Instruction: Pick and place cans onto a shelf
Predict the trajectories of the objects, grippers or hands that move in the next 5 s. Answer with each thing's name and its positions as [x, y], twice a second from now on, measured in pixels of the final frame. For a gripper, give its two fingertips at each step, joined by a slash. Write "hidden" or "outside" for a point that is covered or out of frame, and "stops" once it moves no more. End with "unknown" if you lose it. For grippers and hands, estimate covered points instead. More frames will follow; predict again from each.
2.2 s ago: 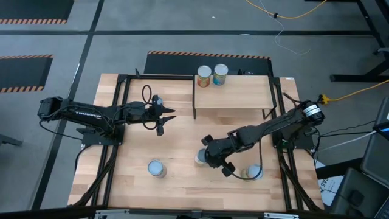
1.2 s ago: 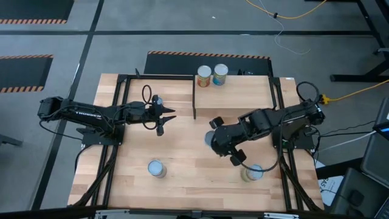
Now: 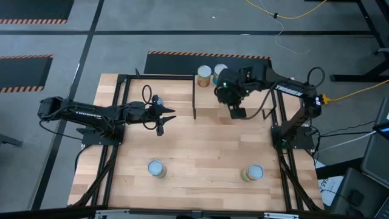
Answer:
robot's left gripper: [176, 111]/[176, 116] [176, 111]/[176, 116] [176, 111]/[176, 116] [176, 111]/[176, 116] [176, 111]/[176, 116] [175, 111]/[176, 116] [176, 111]/[176, 116] [175, 111]/[176, 116] [175, 111]/[176, 116] [176, 109]/[177, 114] [175, 94]/[176, 98]
robot's right gripper: [226, 103]/[226, 103] [221, 98]/[221, 97] [219, 98]/[219, 98] [220, 99]/[219, 97] [220, 98]/[220, 96] [220, 98]/[220, 96] [220, 95]/[220, 93] [220, 97]/[220, 91] [227, 96]/[226, 90] [236, 110]/[235, 104] [235, 127]/[234, 121]

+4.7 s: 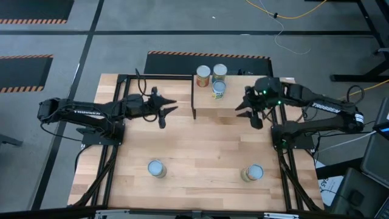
robot's left gripper: [177, 102]/[178, 106] [171, 93]/[173, 96] [160, 97]/[162, 100] [161, 103]/[163, 106] [159, 105]/[161, 108] [160, 106]/[160, 106] [160, 107]/[161, 108] [161, 110]/[161, 110] [166, 109]/[166, 109] [176, 102]/[176, 102] [185, 101]/[185, 101]
robot's right gripper: [237, 117]/[236, 111] [234, 131]/[232, 125] stops

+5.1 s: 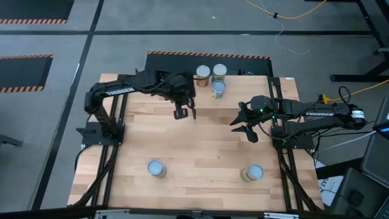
robot's left gripper: [189, 101]/[189, 101] [204, 101]/[204, 101] [203, 95]/[203, 95] [205, 100]/[205, 100] [204, 99]/[204, 100] [205, 99]/[205, 100] [207, 97]/[207, 100] [204, 97]/[204, 100] [185, 110]/[185, 113] [172, 136]/[172, 139] [160, 156]/[160, 159]

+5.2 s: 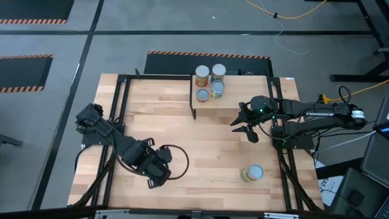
robot's left gripper: [158, 162]/[159, 166] [158, 170]/[160, 173] [158, 171]/[161, 175] [156, 170]/[159, 175] [156, 169]/[159, 173] [157, 170]/[157, 171] [169, 167]/[169, 167] [193, 142]/[193, 142] [204, 138]/[204, 138] [207, 141]/[207, 141] [209, 140]/[209, 143]

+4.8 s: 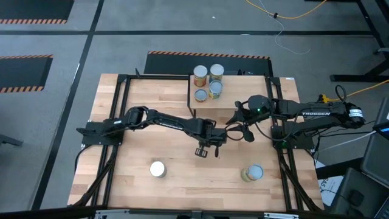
white-lidded can: [158, 170] [158, 170] [158, 170] [158, 170] hidden [158, 170] hidden hidden hidden hidden [193, 137]
robot's left gripper: [209, 140]/[208, 141] [209, 140]/[208, 142] [205, 133]/[204, 136] [178, 143]/[178, 146] [159, 160]/[160, 164] [148, 164]/[150, 166] [149, 162]/[151, 165] [151, 160]/[152, 161] [160, 153]/[161, 153] [183, 141]/[183, 141] [194, 133]/[194, 133]

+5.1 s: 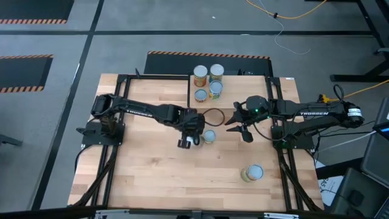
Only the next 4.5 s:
robot's left gripper: [194, 132]/[194, 132] [194, 131]/[194, 131] [194, 130]/[194, 130] [195, 129]/[194, 131] [186, 129]/[186, 131] stops
robot's right gripper: [227, 131]/[225, 125] [226, 131]/[225, 125] [226, 131]/[225, 125] [226, 131]/[225, 125] [219, 127]/[217, 121] [204, 134]/[203, 129] [198, 141]/[196, 135] [198, 142]/[196, 137] [196, 144]/[194, 138] [195, 144]/[194, 138]

